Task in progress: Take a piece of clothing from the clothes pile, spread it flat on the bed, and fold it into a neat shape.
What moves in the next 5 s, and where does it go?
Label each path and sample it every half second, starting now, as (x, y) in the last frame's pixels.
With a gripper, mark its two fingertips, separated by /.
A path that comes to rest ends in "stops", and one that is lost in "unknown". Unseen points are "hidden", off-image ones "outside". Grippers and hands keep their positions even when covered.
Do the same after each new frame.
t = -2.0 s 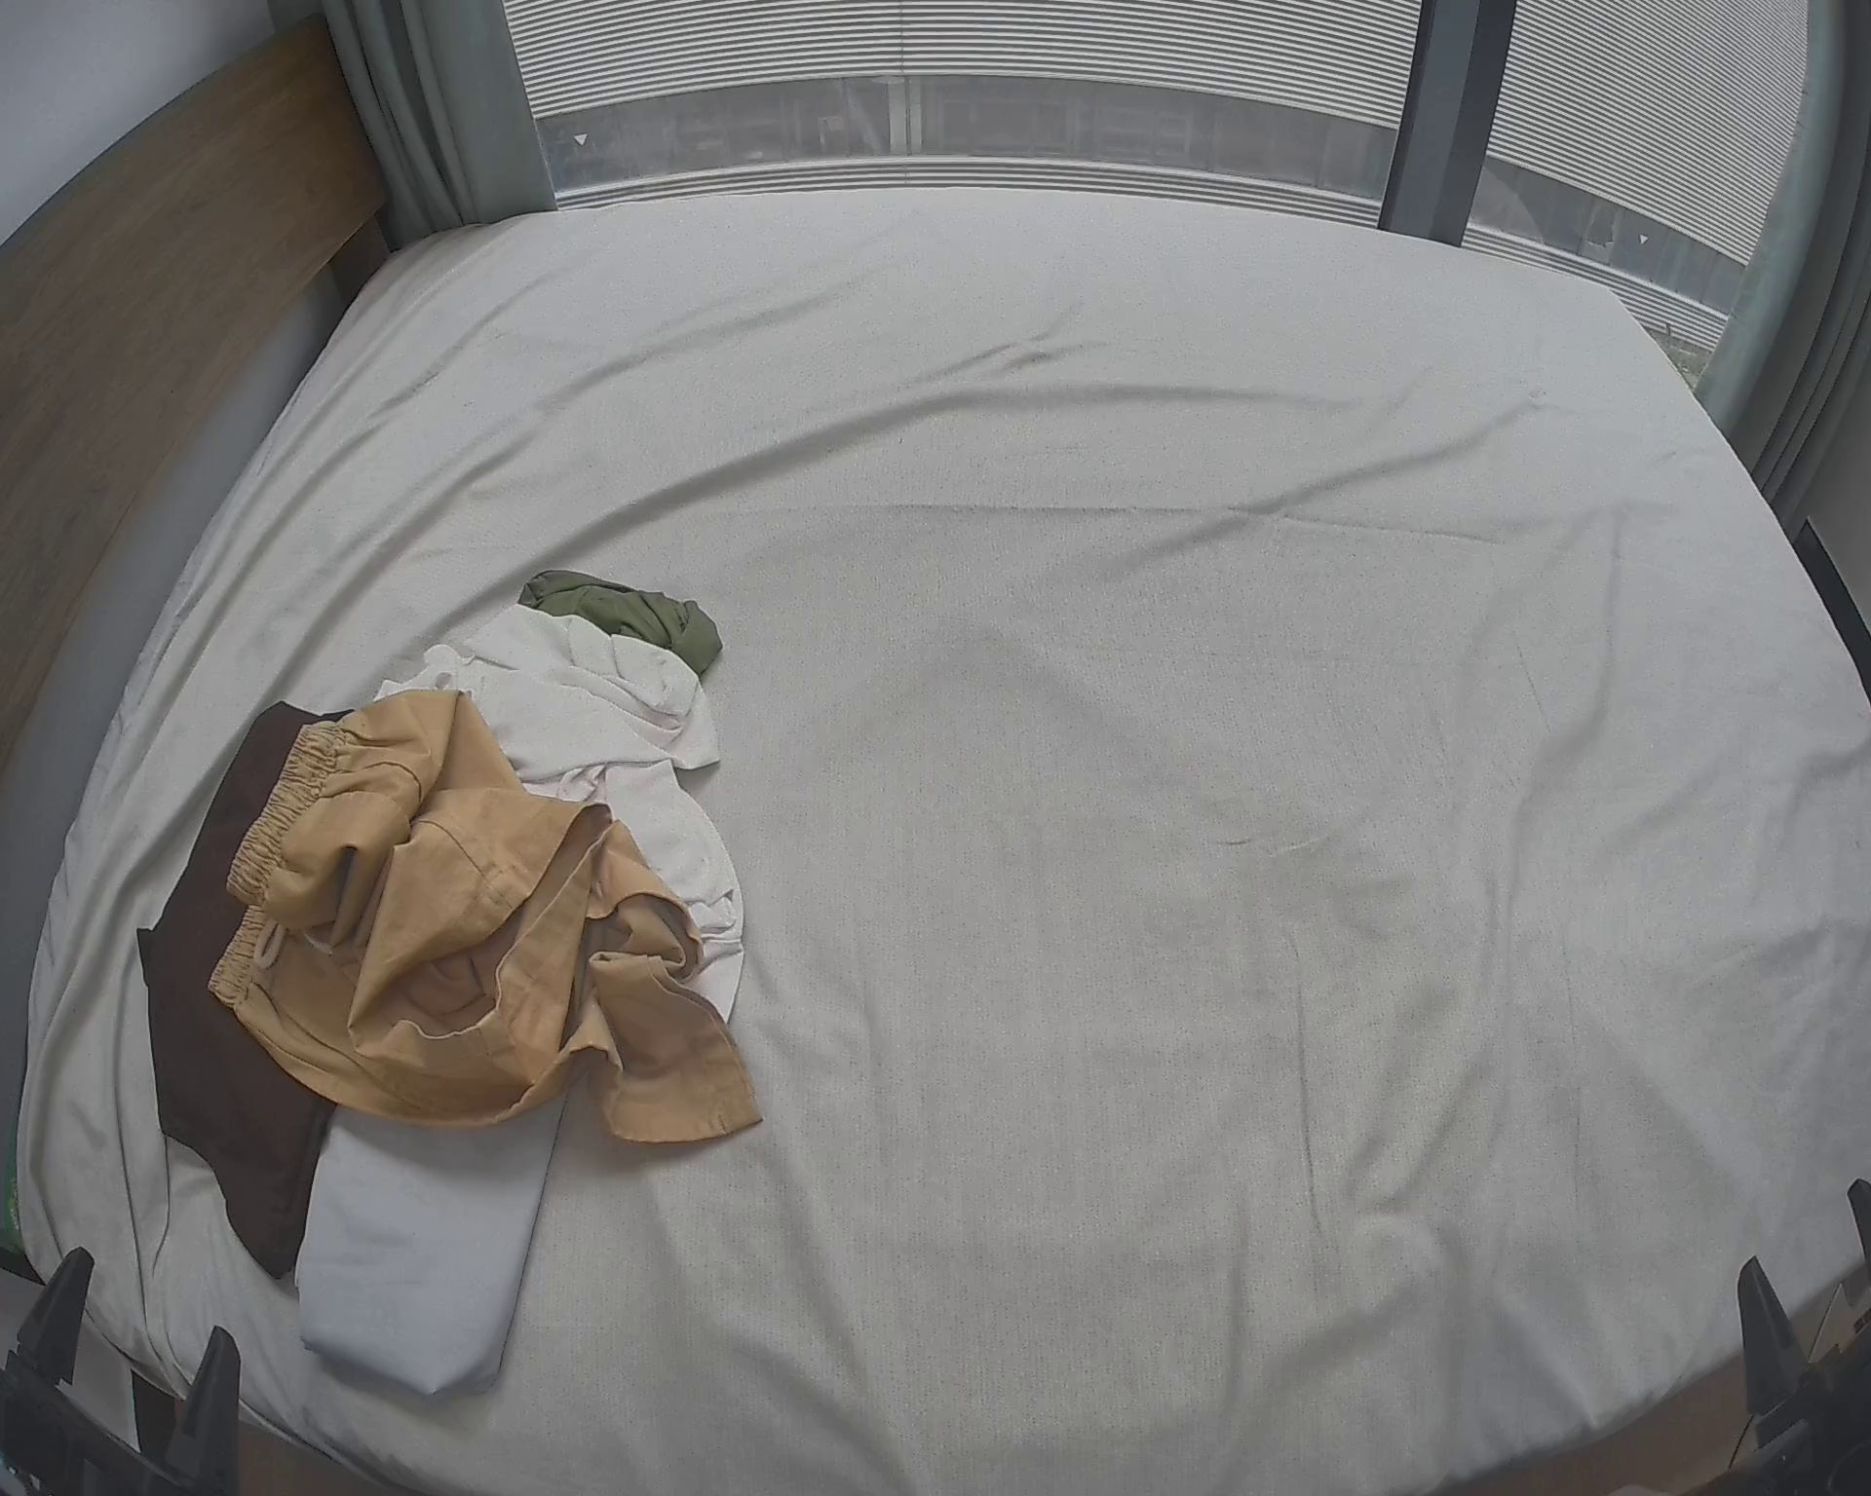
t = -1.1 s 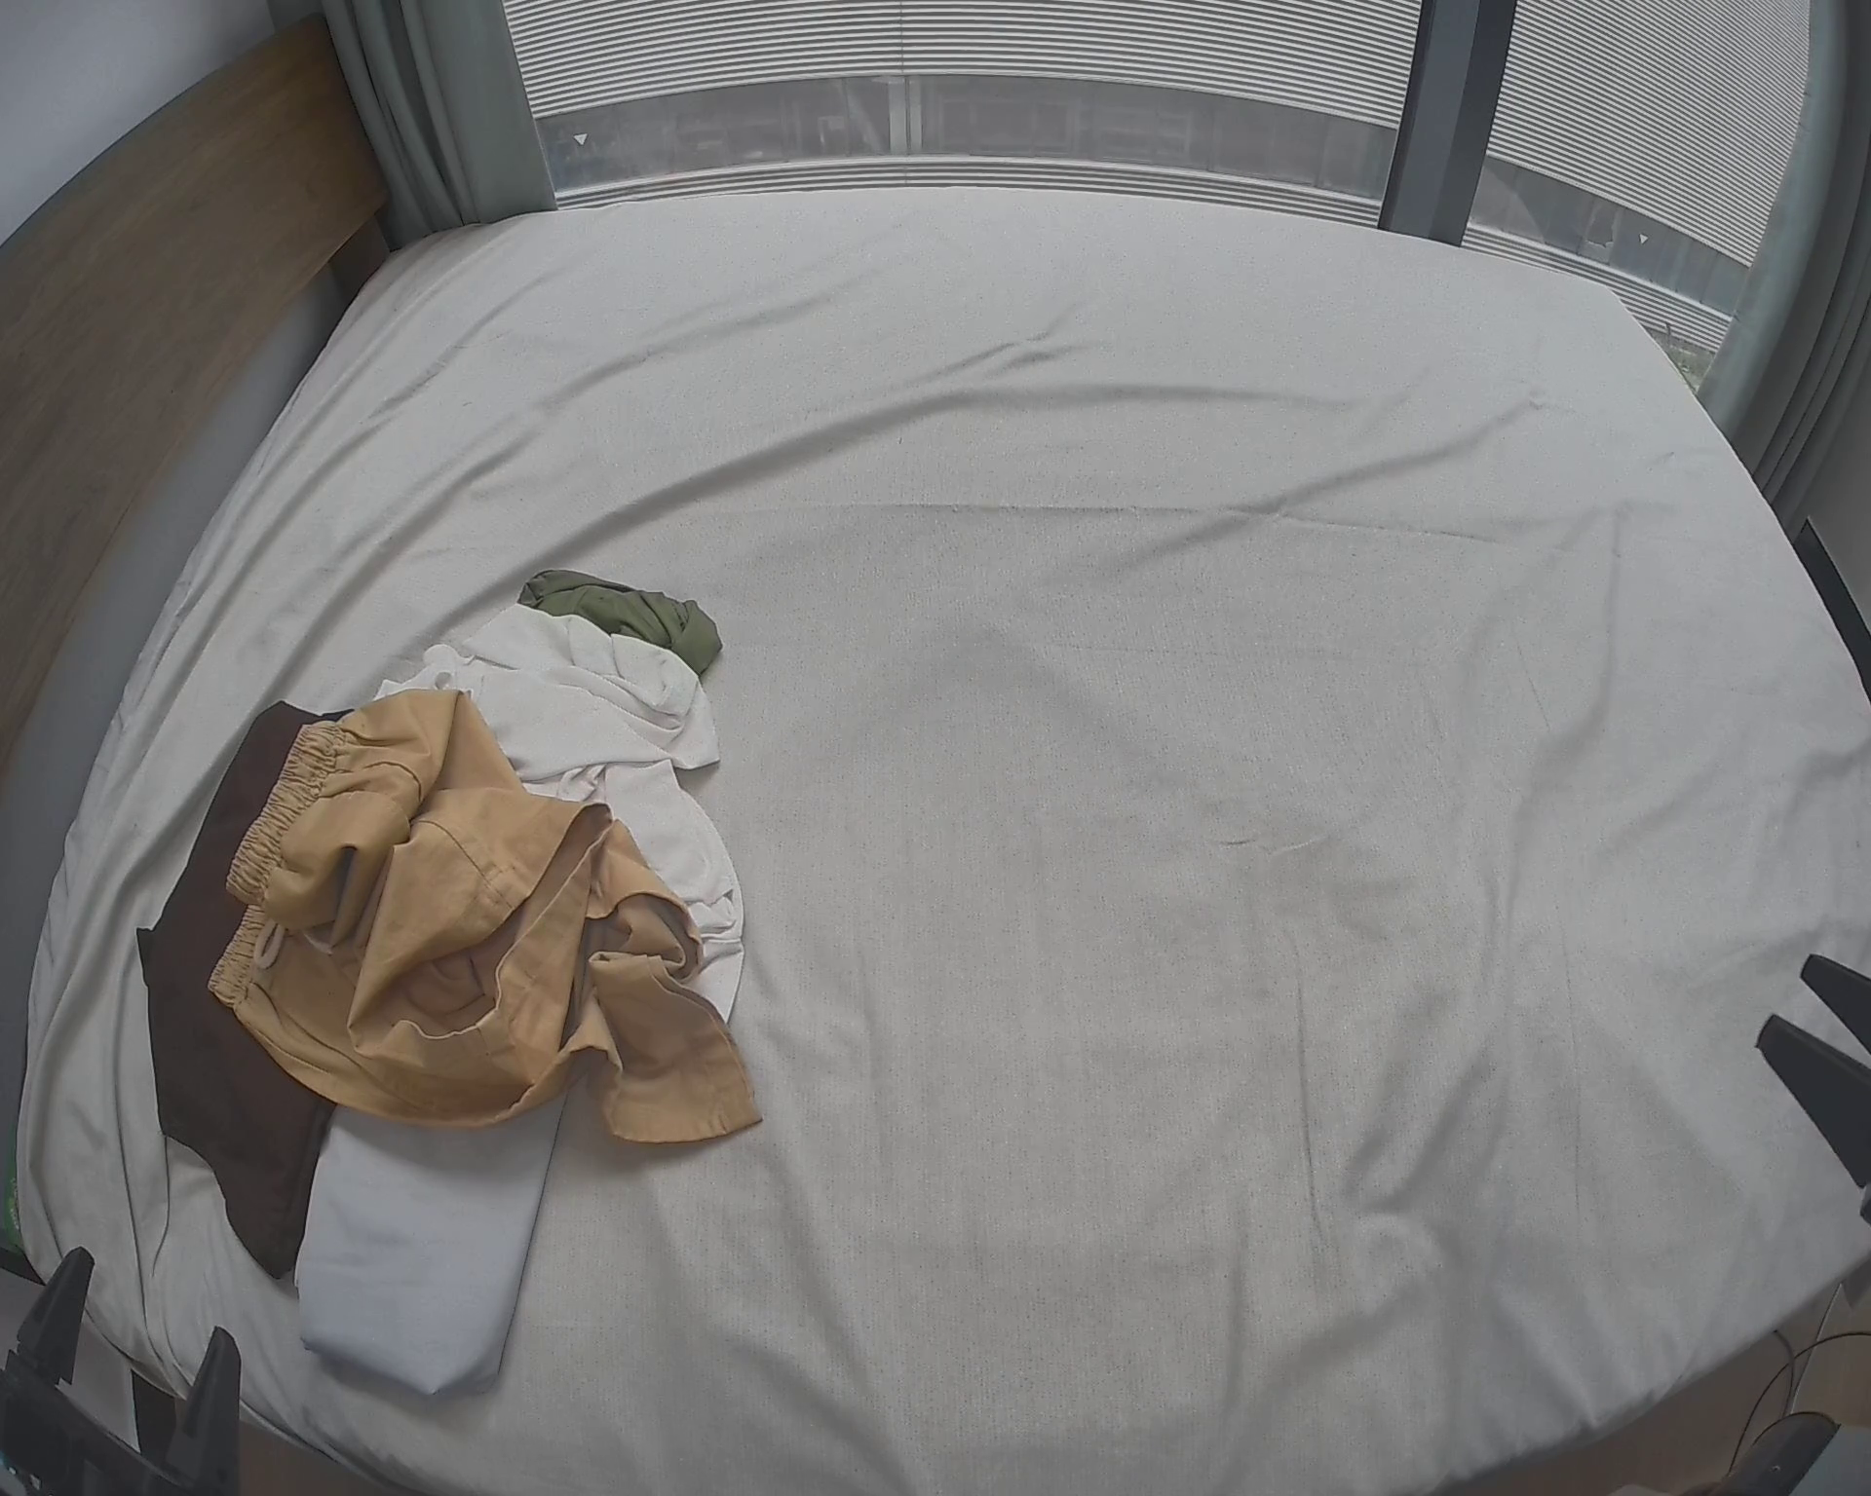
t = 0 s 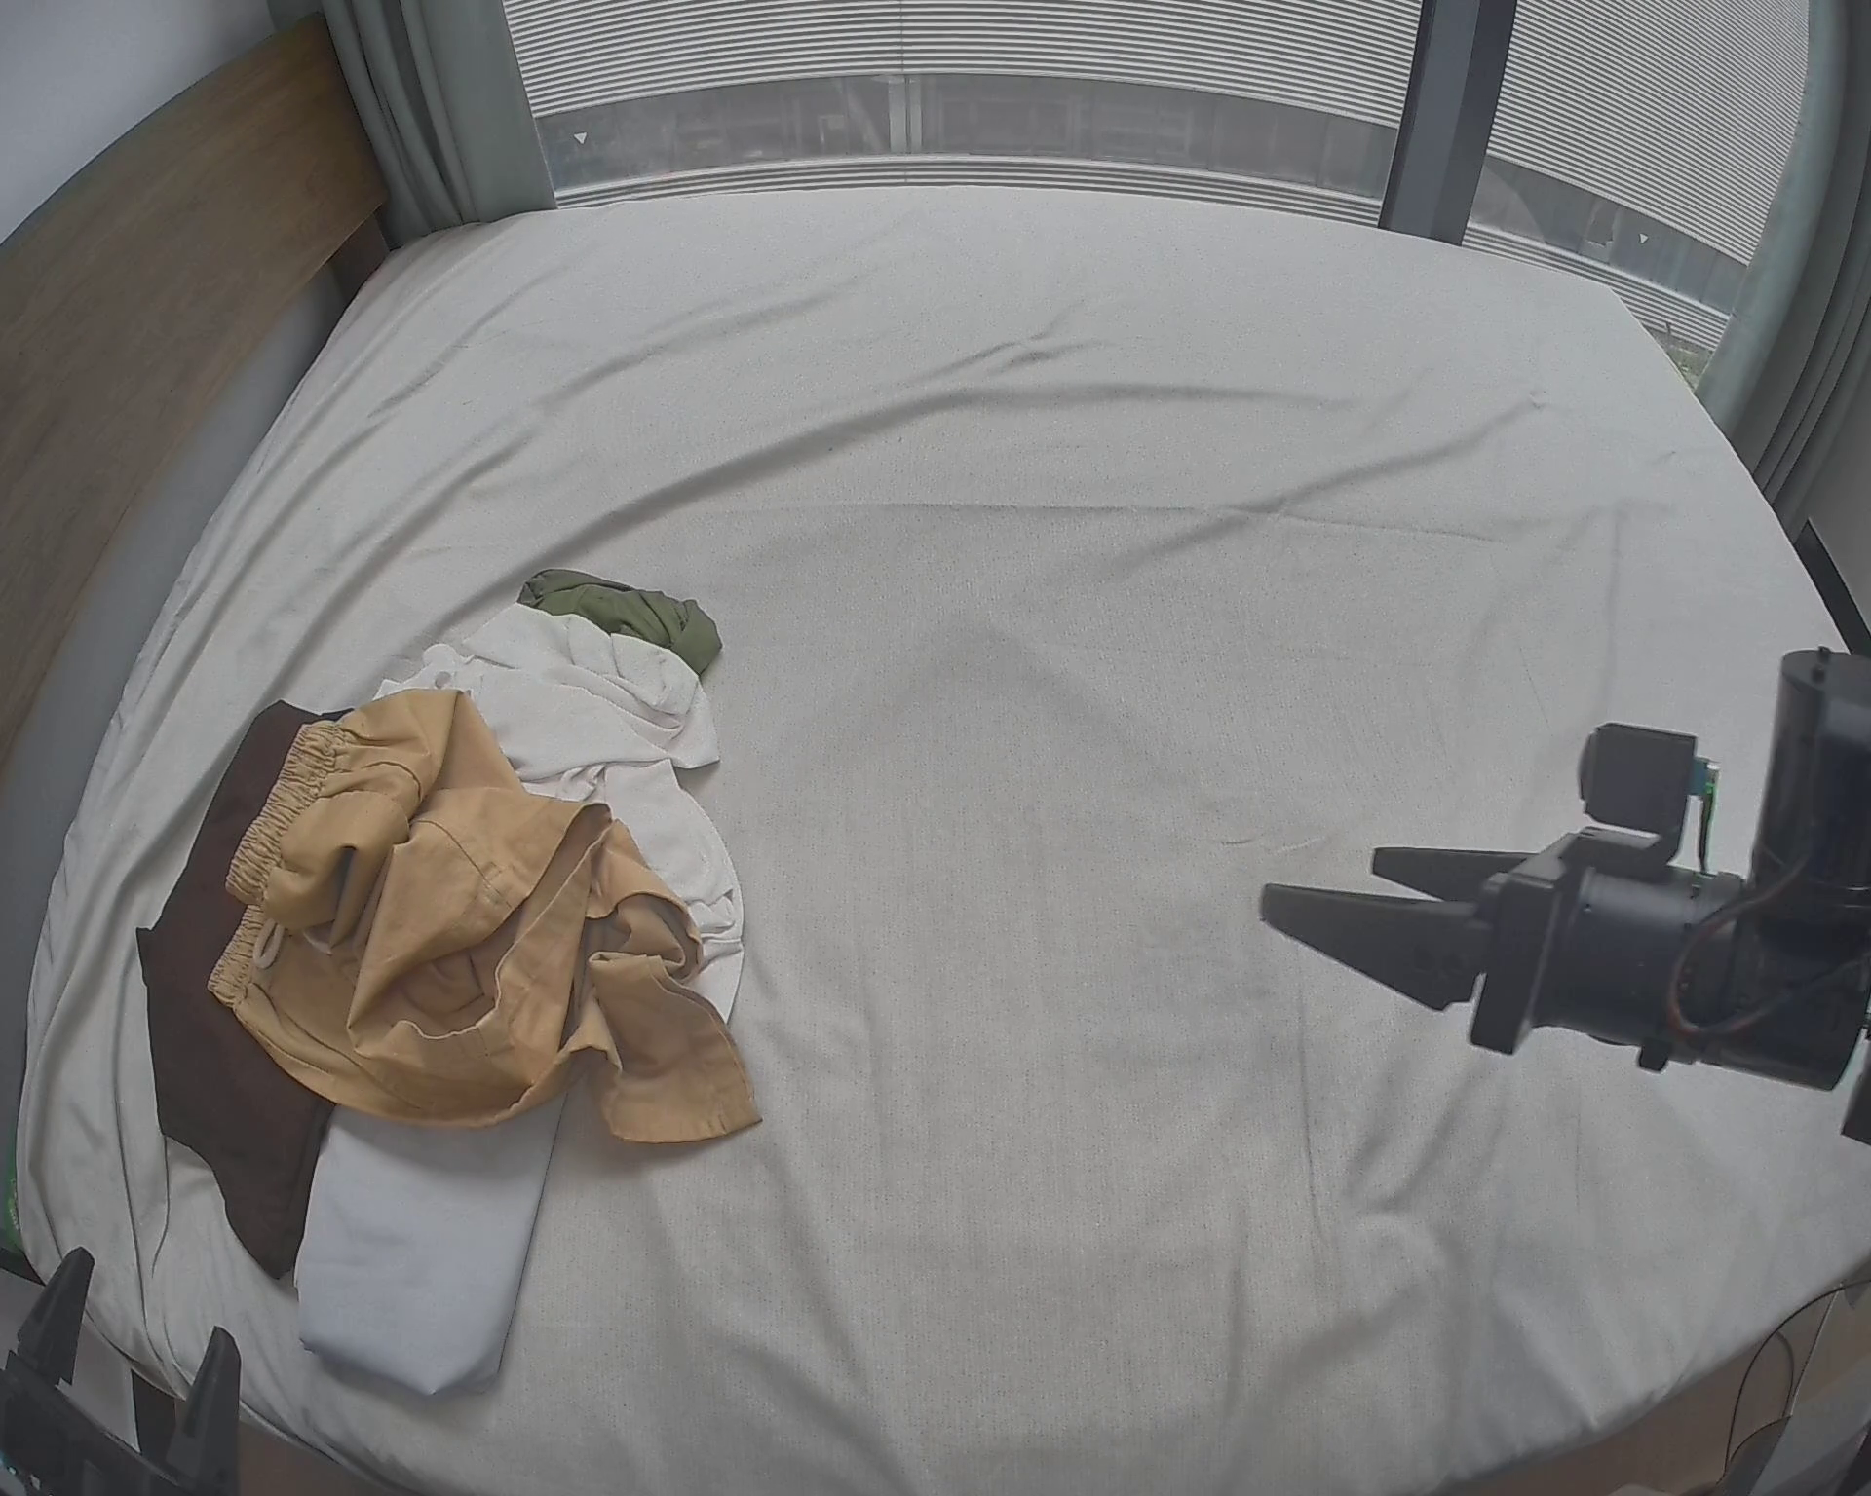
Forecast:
tan drawstring shorts: (468, 935) (468, 935) (468, 935) (468, 935) (468, 935) (468, 935) (468, 935) (468, 935) (488, 948) (521, 968) (555, 989)
robot's right gripper: (1252, 881)/(1365, 845) (1008, 925)/(1151, 883) (853, 991)/(1005, 950) (720, 1050)/(871, 1020) (677, 1077)/(818, 1052) (646, 1103)/(783, 1085) (624, 1093)/(757, 1083) (701, 1090)/(709, 1090) (760, 1121)/(768, 1120) (840, 1140)/(848, 1139) (911, 1164)/(919, 1163)

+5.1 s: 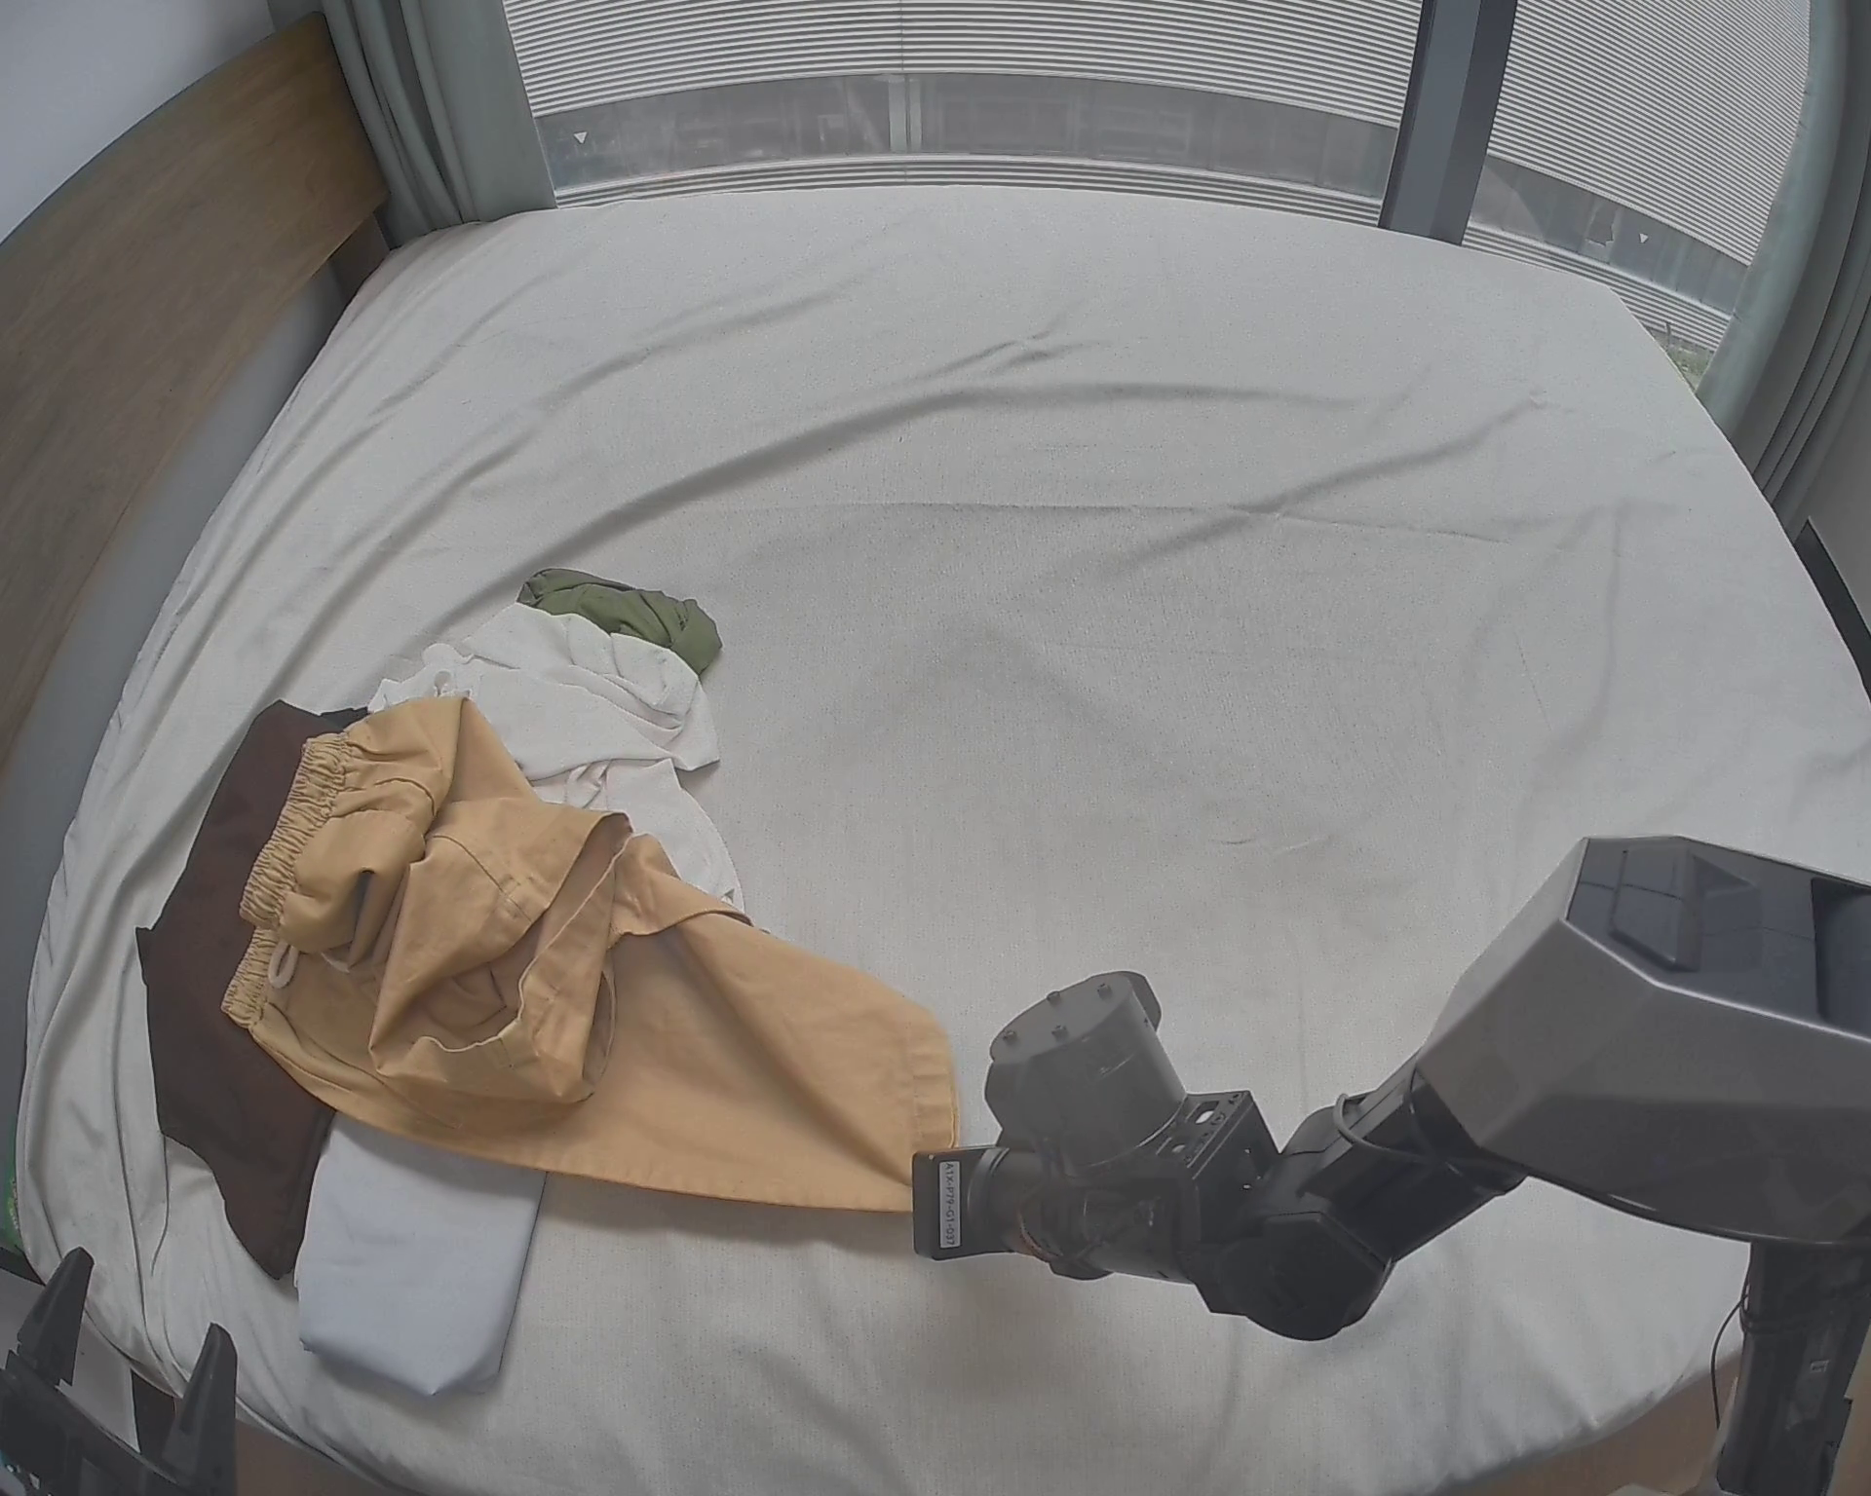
tan drawstring shorts: (561, 993) (611, 1023) (690, 1052) (772, 1084) (842, 1107) (910, 1136) (965, 1160) (994, 1173) (1007, 1178) (1020, 1183) (1020, 1186)
robot's right gripper: (923, 1168)/(932, 1168) (993, 1189)/(1001, 1188) (1099, 1203)/(1108, 1202) (1205, 1206)/(1213, 1205) (1286, 1216)/(1293, 1214) (1355, 1230)/(1362, 1229) (1408, 1264)/(1415, 1262) (1435, 1266)/(1442, 1265) (1451, 1283)/(1457, 1281) (1454, 1291)/(1460, 1290) (1396, 1266)/(1493, 1241)

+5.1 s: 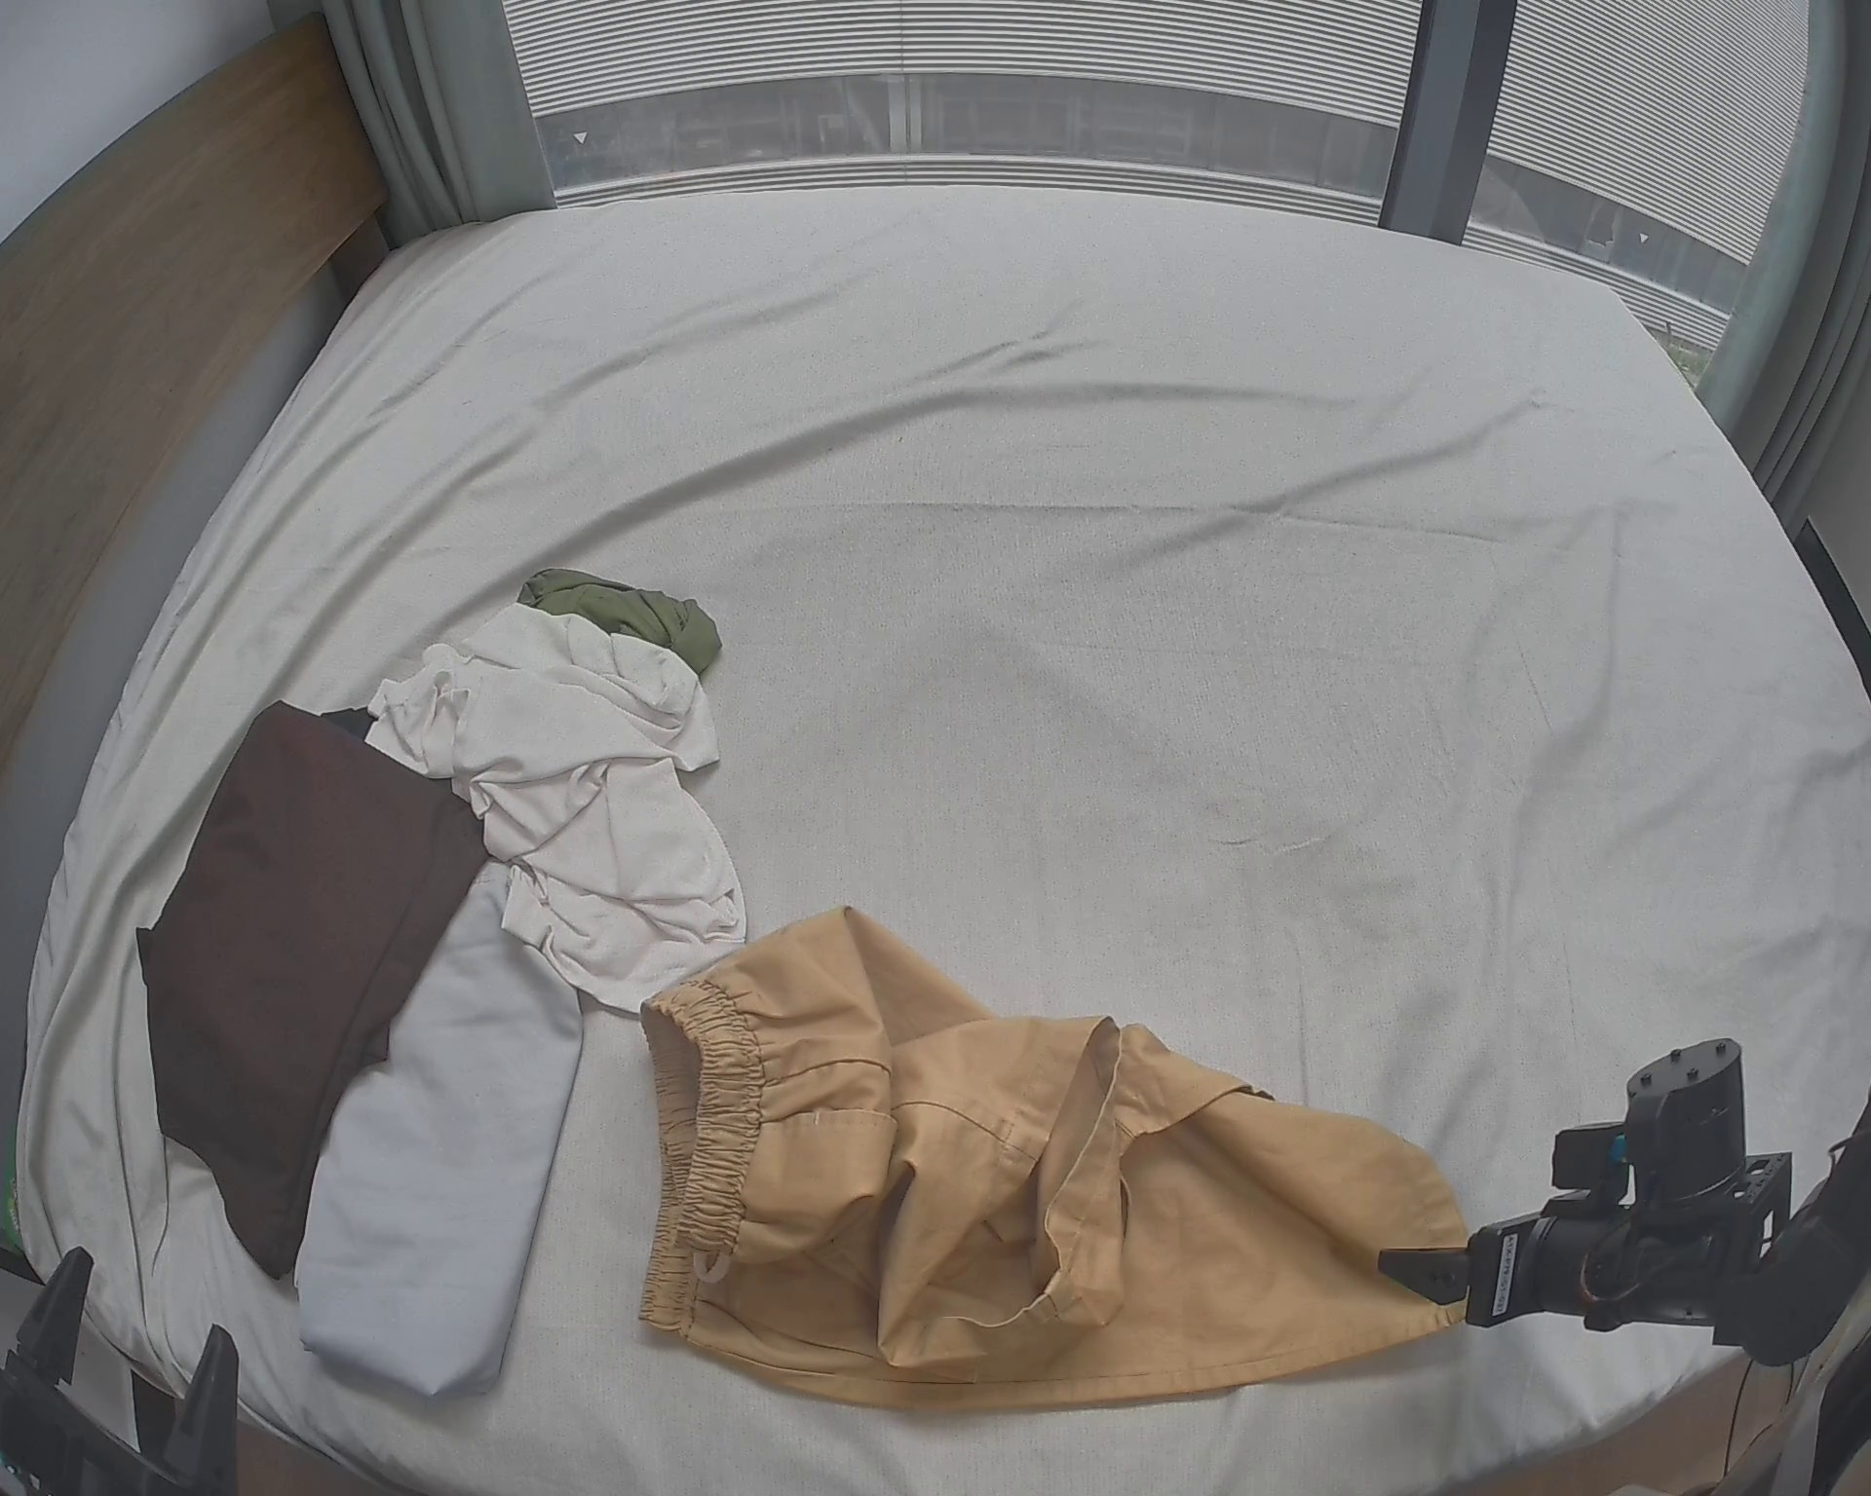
robot's left gripper: (86, 1250)/(217, 1329) (77, 1240)/(208, 1321) outside (192, 849)/(273, 975) (384, 947)/(495, 1046) (591, 1028)/(717, 1119) (624, 1044)/(754, 1111) (662, 1052)/(788, 1092) (691, 1068)/(815, 1099) (754, 1102)/(880, 1130) (790, 1095)/(882, 1109)
robot's right gripper: (1387, 1244)/(1500, 1216) (1304, 1104)/(1407, 1044) (1239, 991)/(1333, 934) (1185, 992)/(1274, 945) (1214, 977)/(1305, 941) (1243, 920)/(1334, 881) (1305, 816)/(1384, 792) stops

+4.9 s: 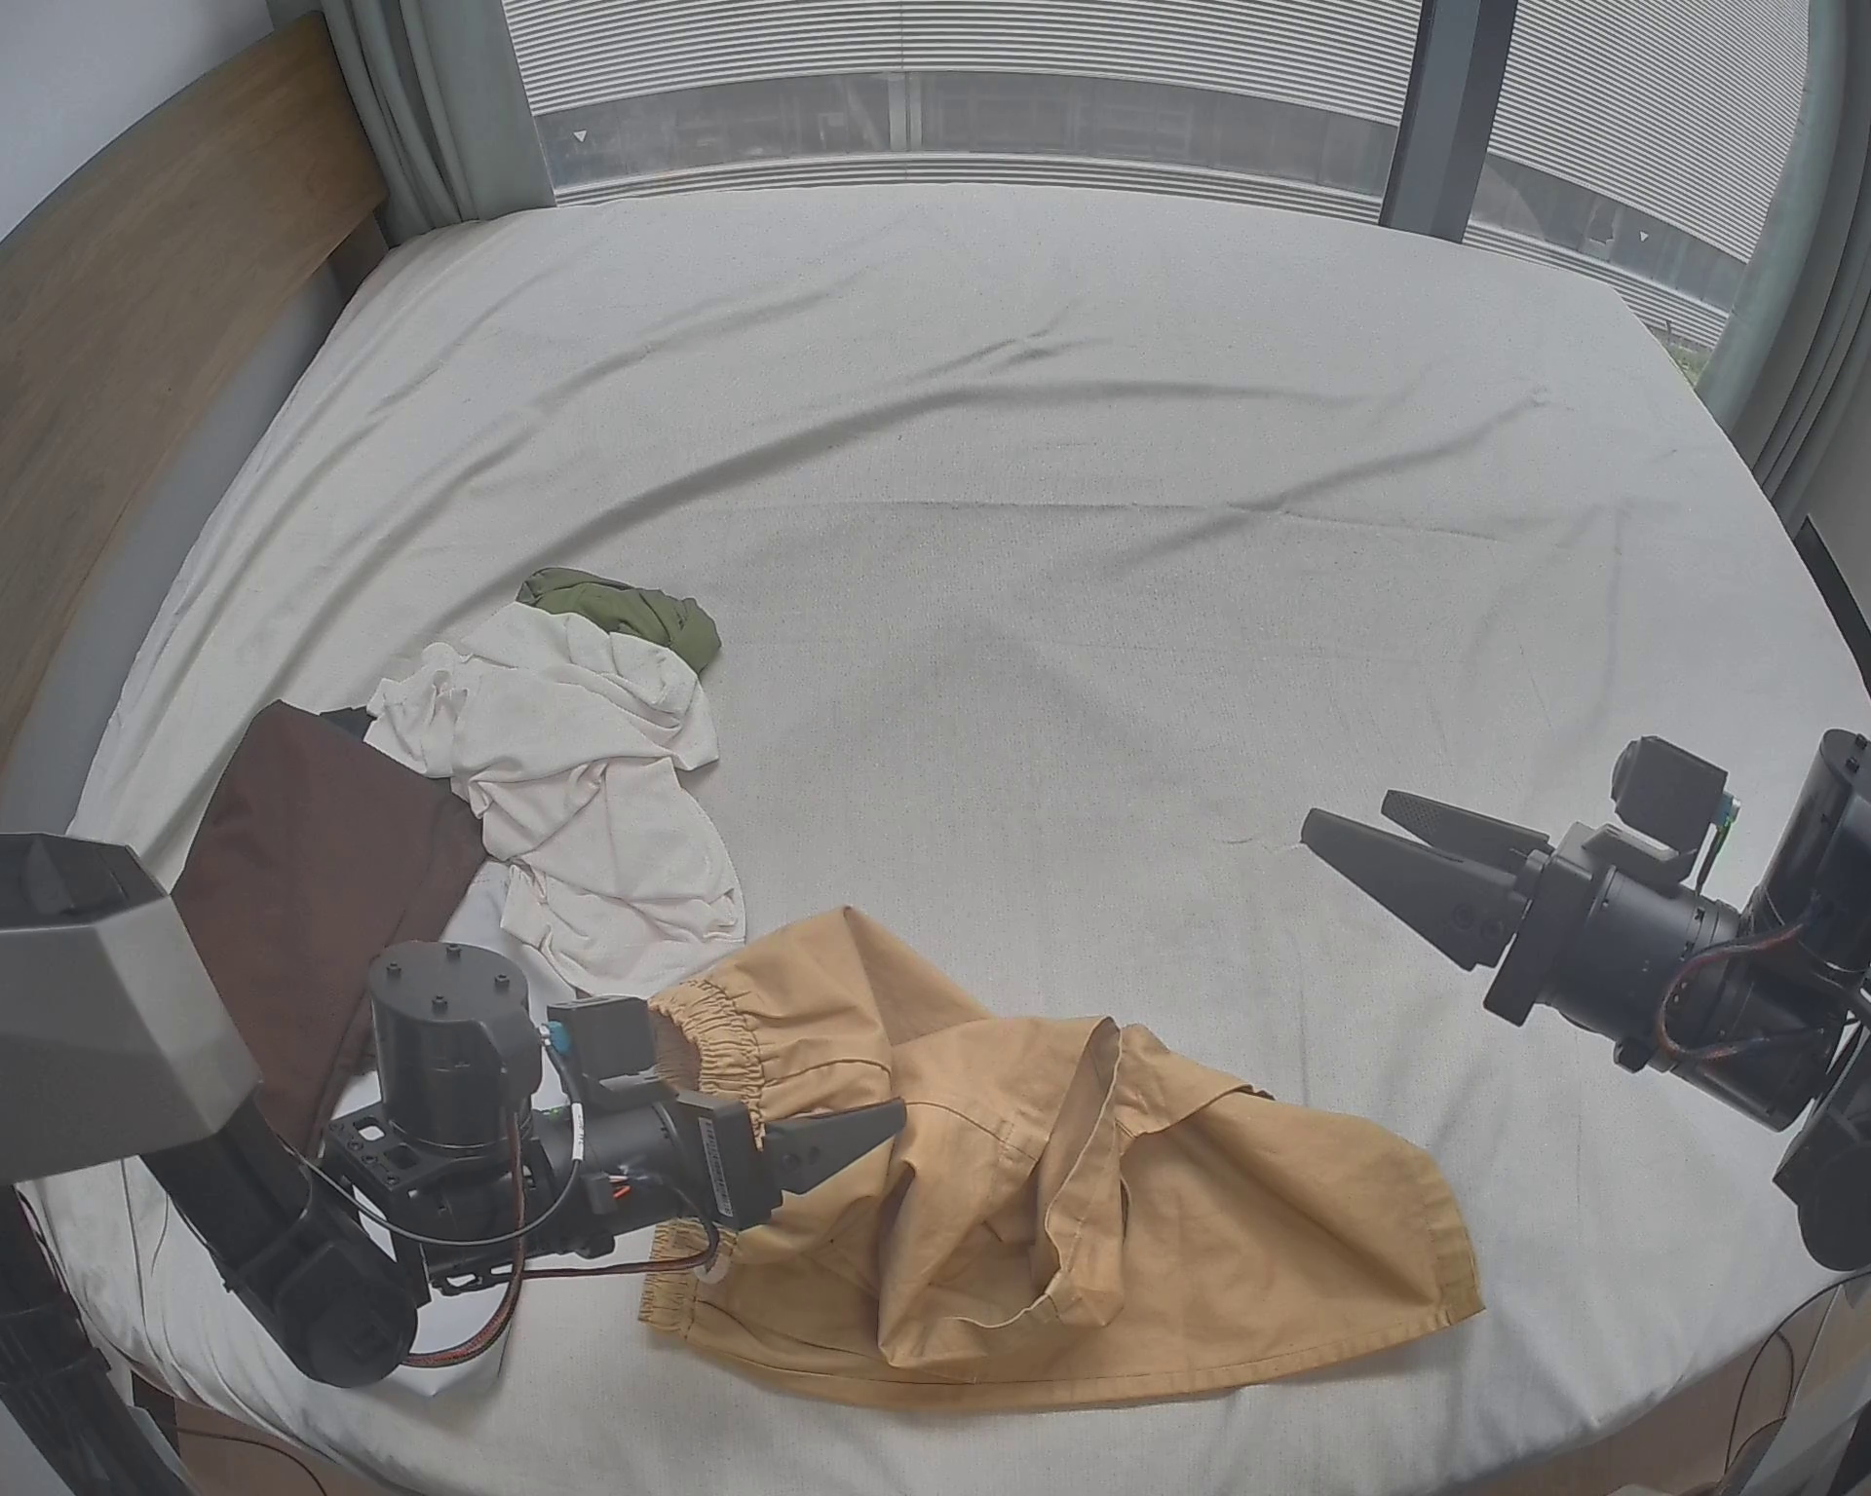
tan drawstring shorts: (1020, 1186) (1018, 1185) (1016, 1182) (1014, 1177) (1013, 1168) (1009, 1153) (1010, 1150) (1011, 1154) (1011, 1152) (1005, 1135) (1002, 1123)
robot's left gripper: (777, 1089)/(896, 1109) (831, 1077)/(839, 1078) (828, 1015)/(836, 1016) (843, 948)/(851, 949) (849, 897)/(857, 899) (857, 805)/(865, 806) (869, 830)/(877, 831) (874, 832)/(883, 834) (874, 826)/(883, 828) (838, 759)/(846, 759) (810, 729)/(819, 730)
robot's right gripper: (1319, 810)/(1396, 790) (1319, 810)/(1396, 790) (1316, 816)/(1394, 794) (1310, 827)/(1389, 805) (1297, 846)/(1379, 822) (1304, 854)/(1387, 833) (1257, 962)/(1349, 931) (1209, 1094)/(1302, 1052) (1150, 1151)/(1243, 1098) (1081, 1176)/(1173, 1119) (1100, 1166)/(1174, 1124)

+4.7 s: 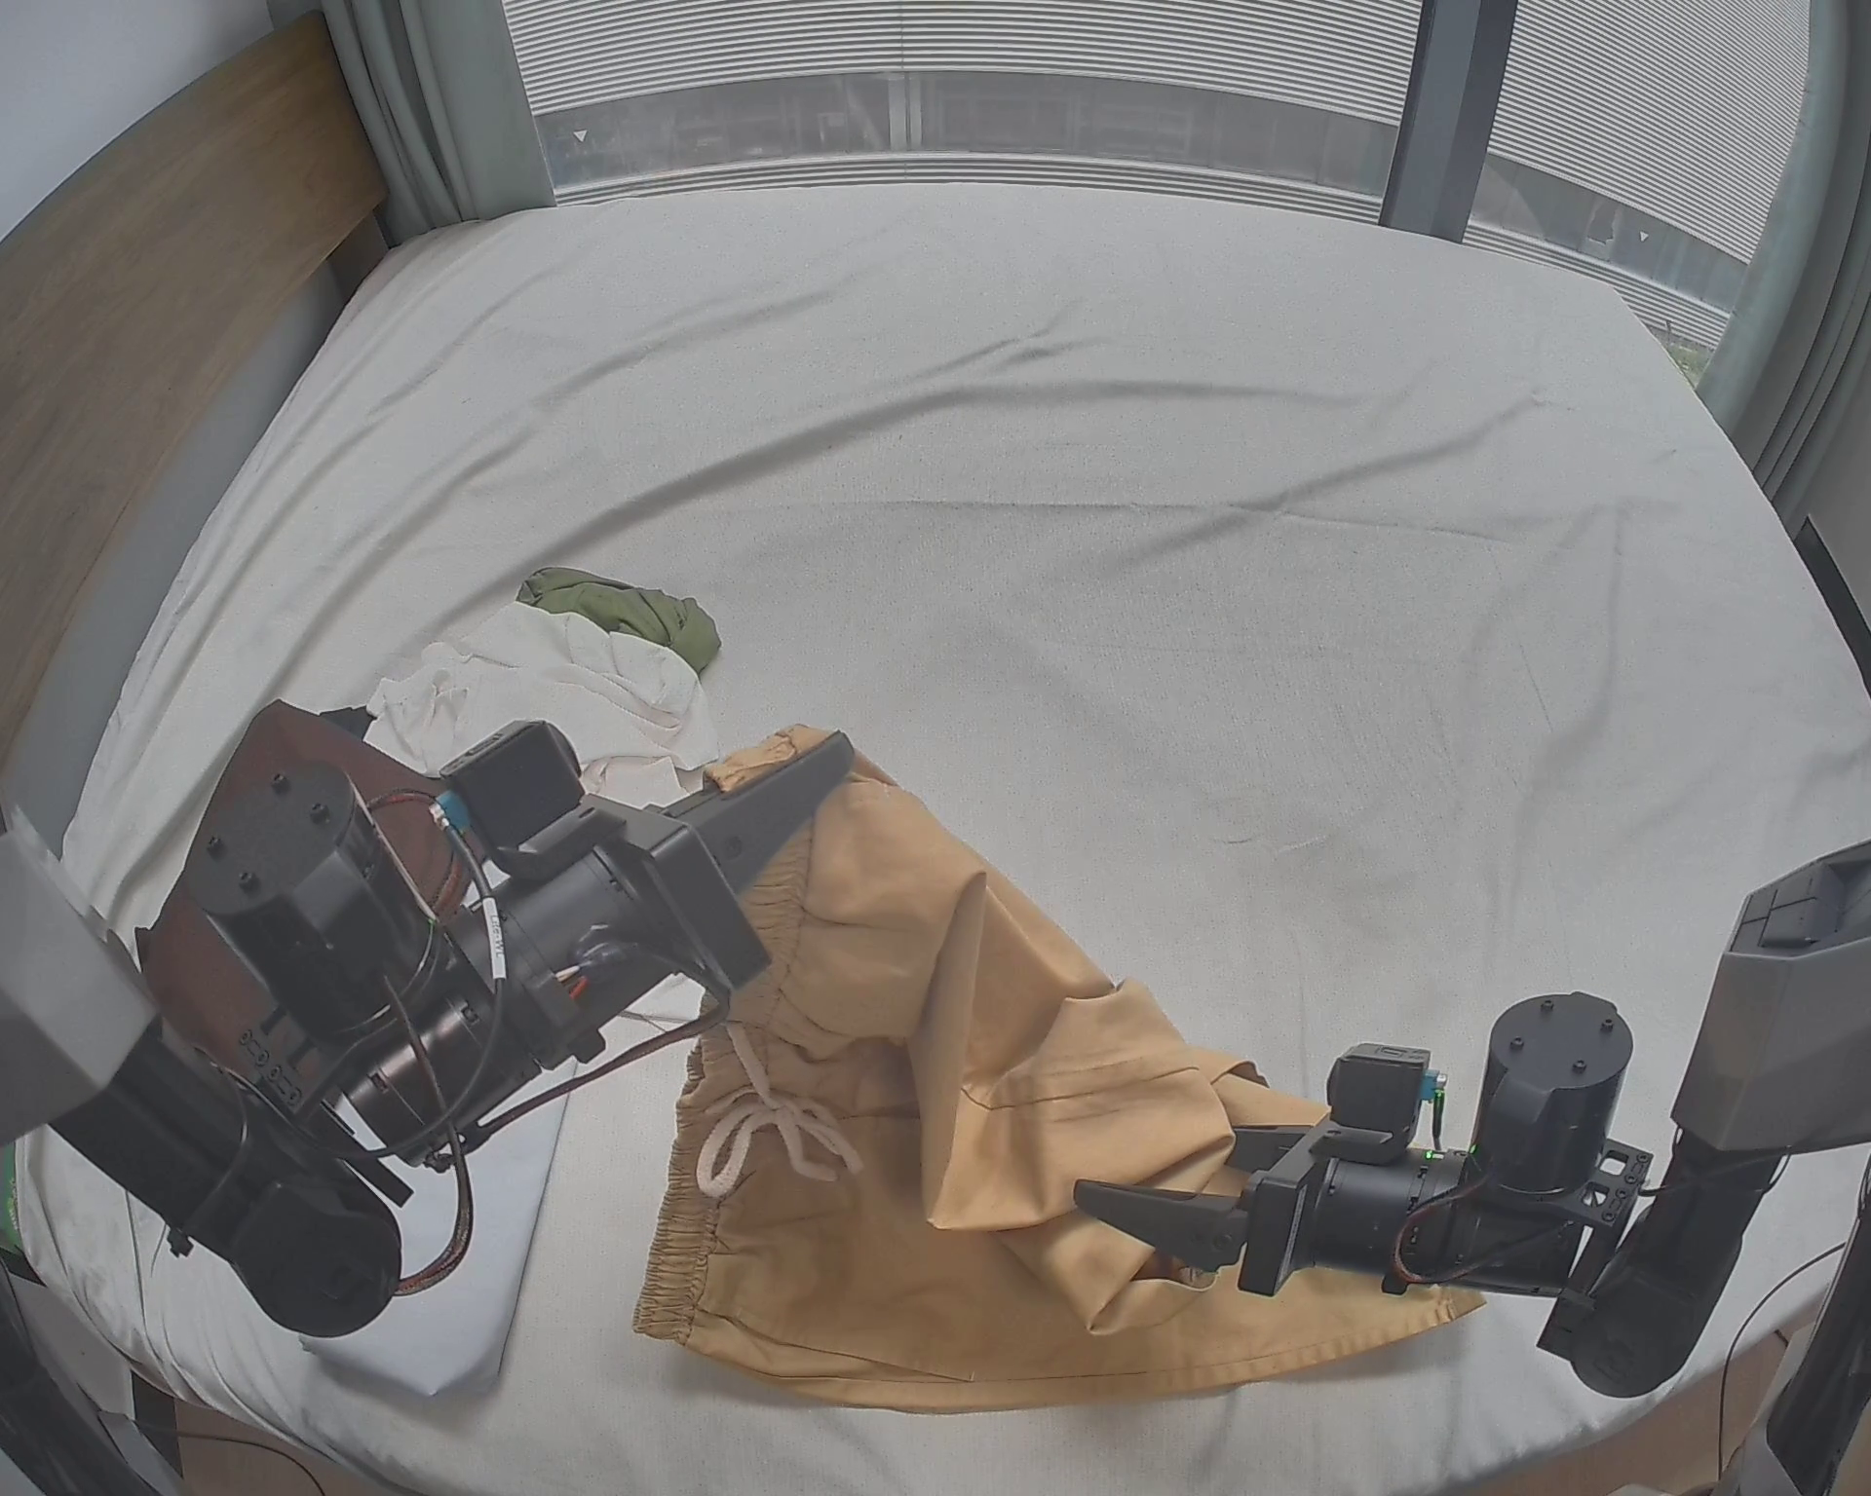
robot's left gripper: (829, 739)/(837, 740) (804, 731)/(812, 731) (811, 743)/(819, 743) (818, 775)/(826, 776) (827, 822)/(835, 824) stops
robot's right gripper: (1082, 1180)/(1173, 1125) (1145, 1131)/(1153, 1126) (1208, 1041)/(1212, 1039) (1261, 1034)/(1265, 1032) (1187, 1137)/(1206, 1123) (1162, 1169)/(1254, 1110) (1192, 1108)/(1281, 1073) (1180, 1092)/(1250, 1073) (1209, 1054)/(1259, 1039) (1254, 1008)/(1279, 1002) (1210, 1016)/(1246, 1007)

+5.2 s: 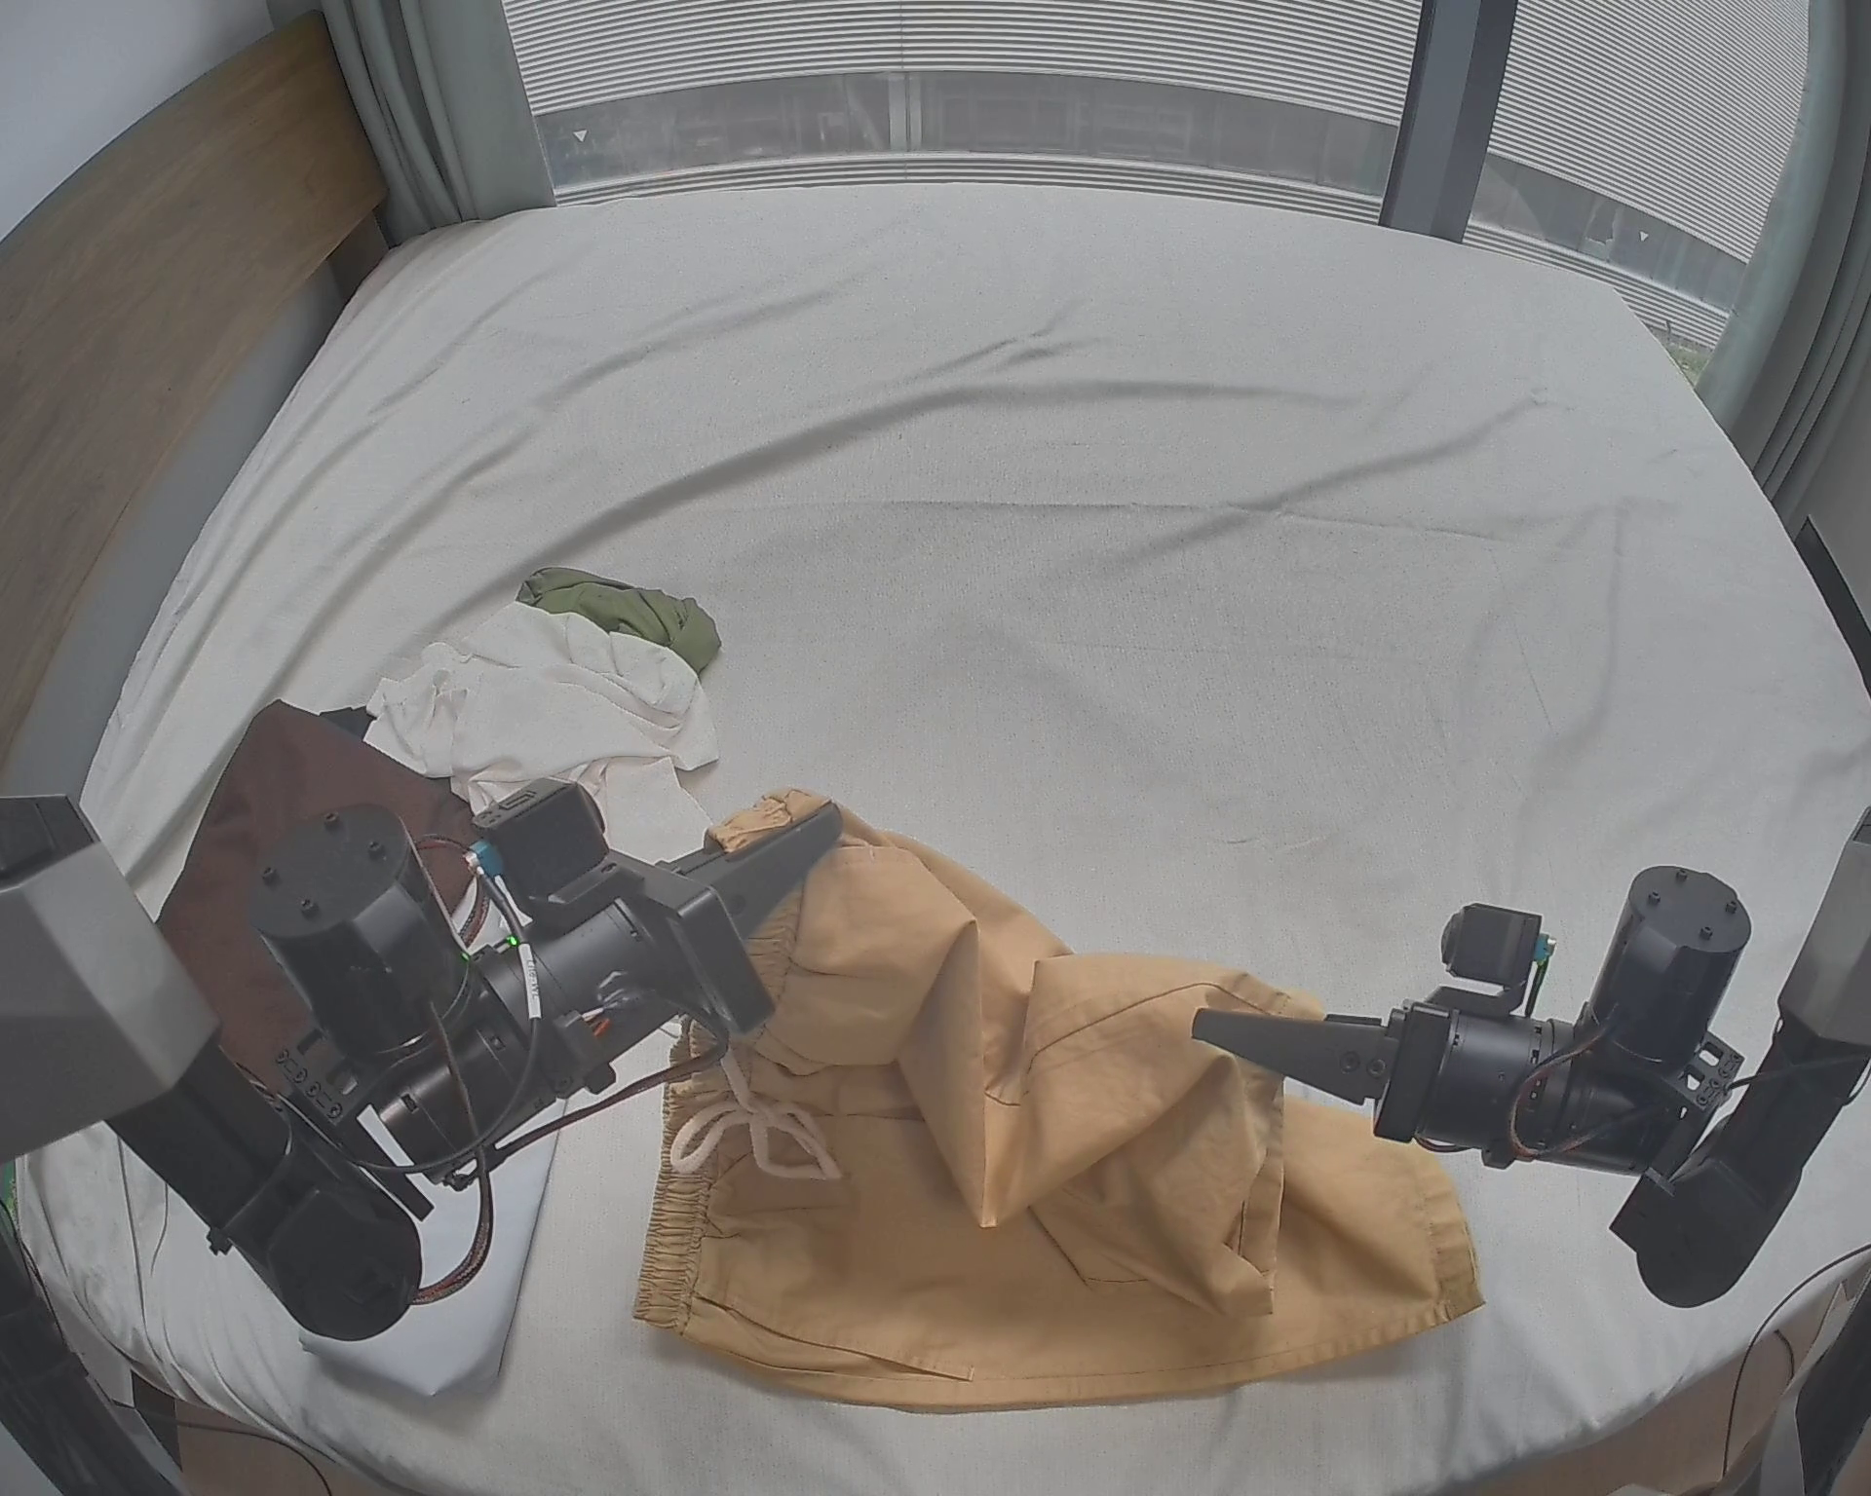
tan drawstring shorts: (1011, 1134) (1011, 1134) (1014, 1131) (1014, 1131) (1020, 1113) (1034, 1061) (1043, 1005) (1050, 974) (1056, 944) (1058, 930) (1058, 928)
robot's left gripper: (823, 813)/(832, 814) (823, 813)/(832, 815) (820, 808)/(829, 810) (819, 806)/(828, 808) (811, 787)/(819, 789) (736, 686)/(744, 687) (682, 644)/(689, 645) (630, 655)/(637, 656) (594, 647)/(600, 647) stops
robot's right gripper: (1199, 1013)/(1236, 1005) (1165, 1032)/(1202, 1018) (1229, 946)/(1240, 952) (1215, 969)/(1222, 970) (1254, 931)/(1254, 931) (1374, 769)/(1374, 770) (1472, 647)/(1471, 649) (1536, 589)/(1535, 592) (1578, 559)/(1577, 562) (1574, 574)/(1572, 577) (1586, 556)/(1585, 559)

